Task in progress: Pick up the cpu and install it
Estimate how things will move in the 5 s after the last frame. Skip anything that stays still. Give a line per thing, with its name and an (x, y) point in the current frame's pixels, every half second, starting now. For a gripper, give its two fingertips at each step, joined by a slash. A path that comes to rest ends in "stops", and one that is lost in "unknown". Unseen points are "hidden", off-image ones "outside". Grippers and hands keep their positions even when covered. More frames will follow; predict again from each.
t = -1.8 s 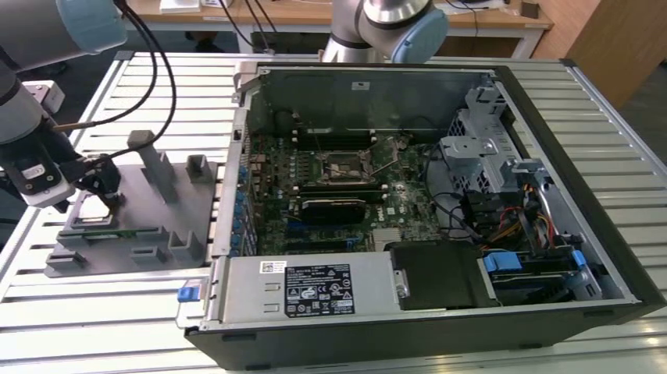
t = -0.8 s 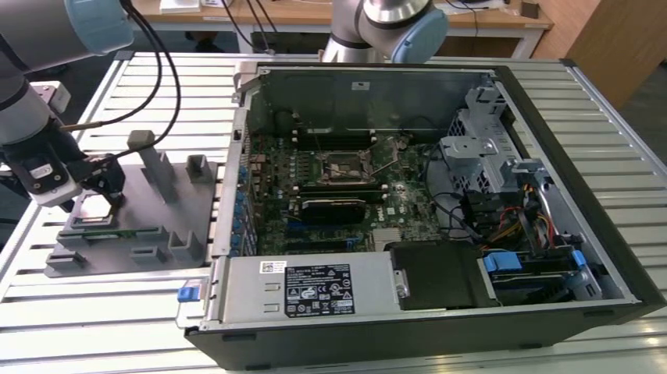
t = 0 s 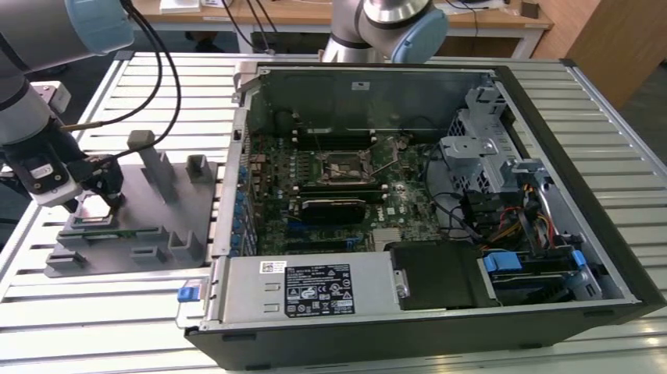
silver square CPU: (95, 208) (95, 208) (95, 208) (95, 208) (95, 208) (92, 206) (89, 204) (85, 199) (80, 195) (76, 190) (69, 182)
gripper: (116, 214)/(78, 218) (116, 214)/(79, 218) (114, 215)/(82, 219) (113, 216)/(84, 219) (113, 217)/(84, 219) (112, 216)/(83, 218) (110, 213)/(81, 215) (106, 208)/(76, 210) (101, 202)/(71, 204) (96, 197)/(65, 198) (91, 190)/(59, 192)

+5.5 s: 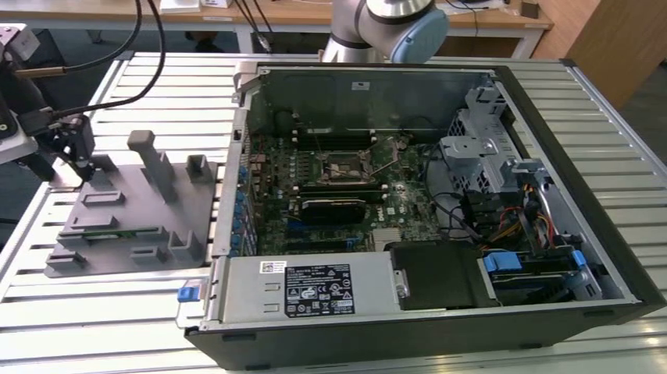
silver square CPU: (66, 178) (66, 178) (65, 177) (63, 175) (59, 171) (55, 167) (50, 162) (46, 158) (42, 154) (37, 150) (32, 145)
gripper: (88, 186)/(56, 188) (88, 186)/(56, 188) (88, 186)/(55, 187) (85, 182)/(53, 184) (82, 179)/(49, 181) (79, 175)/(45, 176) (75, 170)/(41, 171) (71, 165)/(36, 167) (68, 161)/(32, 162) (65, 157)/(29, 159) (62, 153)/(25, 155)

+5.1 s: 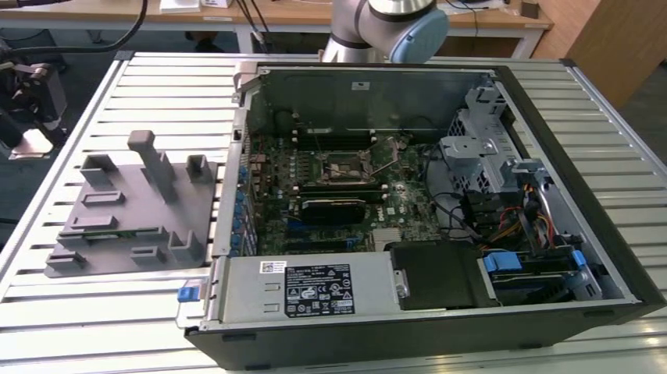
silver square CPU: (31, 144) (28, 141) (23, 135) (18, 128) (12, 123) (9, 116) (5, 109) (1, 102) (0, 95) (0, 87) (0, 82)
gripper: (61, 153)/(25, 154) (58, 149)/(21, 150) (54, 144)/(17, 145) (50, 139)/(12, 140) (46, 134)/(7, 135) (41, 127)/(2, 128) (37, 121)/outside (32, 114)/outside (28, 106)/outside (22, 97)/outside (18, 90)/outside

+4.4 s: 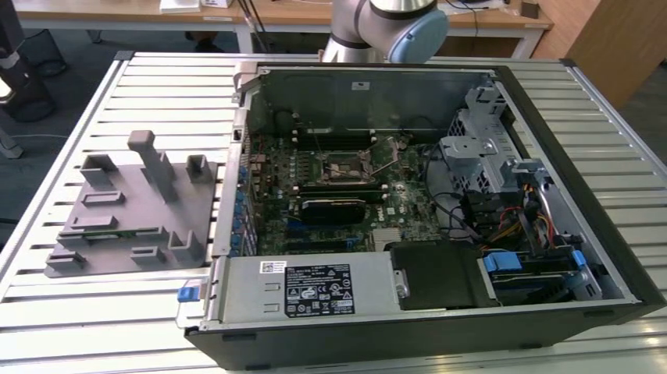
silver square CPU: (0, 88) (0, 83) (0, 79) (0, 78) (0, 78) (6, 78) (13, 78) (21, 78) (29, 78) (37, 78) (44, 78)
gripper: (23, 99)/outside (18, 91)/outside (18, 89)/outside (24, 89)/outside (32, 89)/outside (39, 88)/outside (47, 88)/(5, 89) (56, 88)/(13, 89) (64, 88)/(22, 89) (71, 88)/(29, 89) (77, 87)/(35, 88)

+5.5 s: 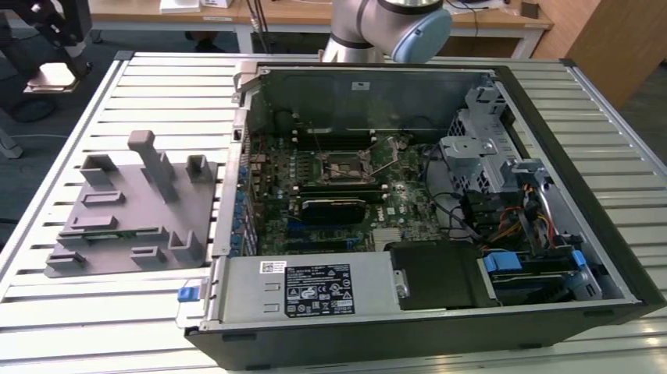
silver square CPU: (51, 78) (62, 78) (74, 78) (85, 78) (98, 78) (110, 77) (122, 77) (135, 77) (149, 77) (163, 77) (178, 77)
gripper: (84, 87)/(42, 88) (94, 87)/(53, 88) (105, 87)/(64, 88) (116, 87)/(74, 88) (128, 86)/(86, 87) (139, 86)/(98, 87) (150, 86)/(110, 87) (163, 86)/(123, 87) (176, 85)/(136, 86) (190, 85)/(150, 86) (204, 85)/(165, 86)

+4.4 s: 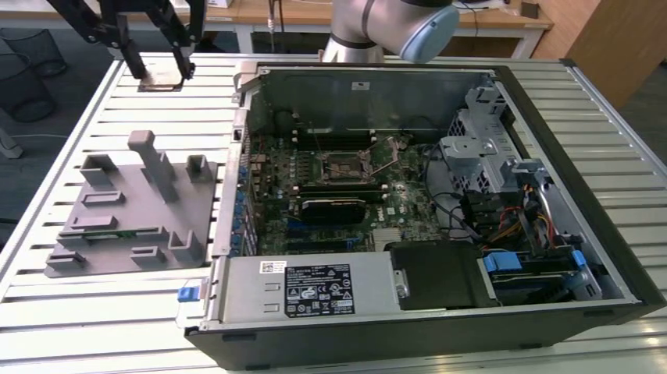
silver square CPU: (160, 77) (175, 77) (190, 77) (204, 77) (218, 77) (231, 77) (242, 76) (252, 76) (261, 76) (271, 76) (280, 76)
gripper: (187, 85)/(147, 86) (201, 85)/(162, 86) (215, 84)/(176, 85) (229, 84)/(190, 85) (242, 84)/(204, 85) (255, 83)/(216, 84) (264, 83)/(226, 84) (274, 83)/(236, 84) (283, 83)/(245, 84) (292, 83)/(254, 83) (303, 83)/(266, 84)

